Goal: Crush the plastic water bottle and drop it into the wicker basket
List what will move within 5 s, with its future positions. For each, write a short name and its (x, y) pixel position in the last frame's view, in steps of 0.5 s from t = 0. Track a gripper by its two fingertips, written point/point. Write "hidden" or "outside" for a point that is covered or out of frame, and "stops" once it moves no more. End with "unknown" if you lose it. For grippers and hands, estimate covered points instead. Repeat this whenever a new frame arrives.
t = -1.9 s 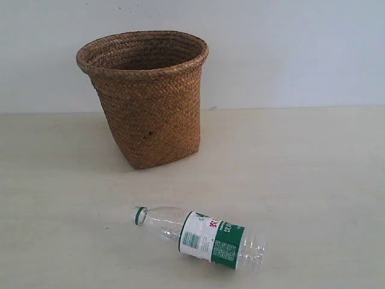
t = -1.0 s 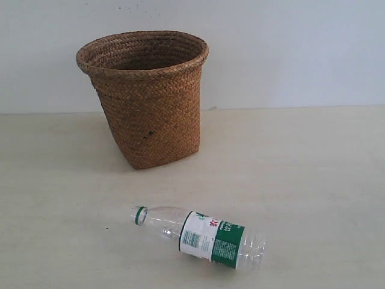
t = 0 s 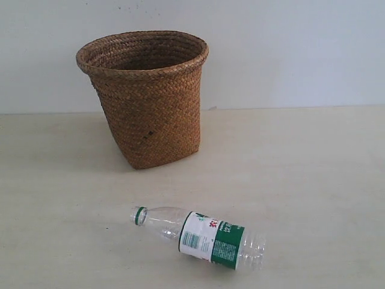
robot's left gripper: outside (23, 162)/(25, 162) (41, 110)/(43, 110) (79, 119)/(80, 121) (119, 163)/(118, 165) (125, 186)/(124, 189) (159, 183)/(149, 213) (142, 199)/(128, 228) (146, 208)/(132, 236) (154, 206)/(141, 234) (145, 213)/(137, 230)

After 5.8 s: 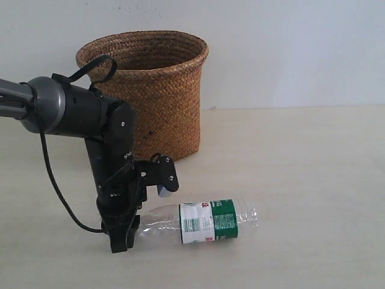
robot's left gripper: (127, 229)/(127, 247) (108, 232)/(109, 248) (122, 228)/(122, 244) (128, 228)/(129, 245) (130, 229)/(131, 245) stops
robot's right gripper: outside outside outside (299, 117)/(299, 117) (250, 155)/(250, 155) (222, 174)/(222, 174) (231, 186)/(231, 186) (231, 206)/(231, 206) (230, 223)/(230, 223) (231, 226)/(231, 226) (237, 218)/(237, 218)

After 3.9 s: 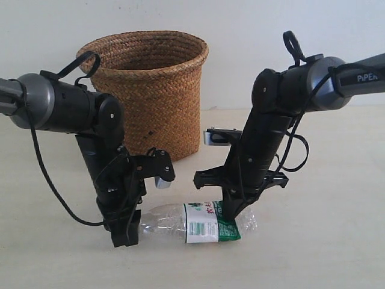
robot's right gripper: (230, 223)/(230, 223) (230, 224)/(230, 224) (234, 224)/(234, 224) (224, 202)/(224, 202) (223, 215)/(223, 215) (211, 197)/(211, 197) (201, 216)/(201, 216) (201, 213)/(201, 213) (207, 214)/(207, 214) (206, 219)/(206, 219) (209, 221)/(209, 221)

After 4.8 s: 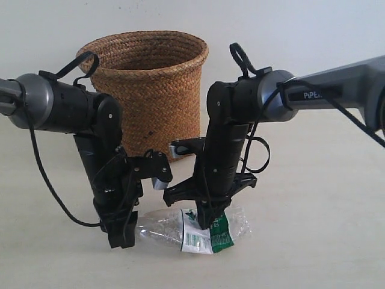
clear plastic water bottle: (191, 229) (192, 227) (193, 224) (193, 215) (184, 181) (164, 132) (148, 98) (138, 59) (136, 23) hidden hidden
robot's left gripper: (128, 230)/(129, 246) (129, 231)/(129, 247) (129, 231)/(129, 247) (129, 231)/(129, 247) (126, 179)/(127, 196) (77, 123)/(79, 143) (49, 118)/(51, 139) outside outside outside outside
robot's right gripper: (207, 232)/(207, 232) (237, 132)/(237, 132) outside outside outside stops

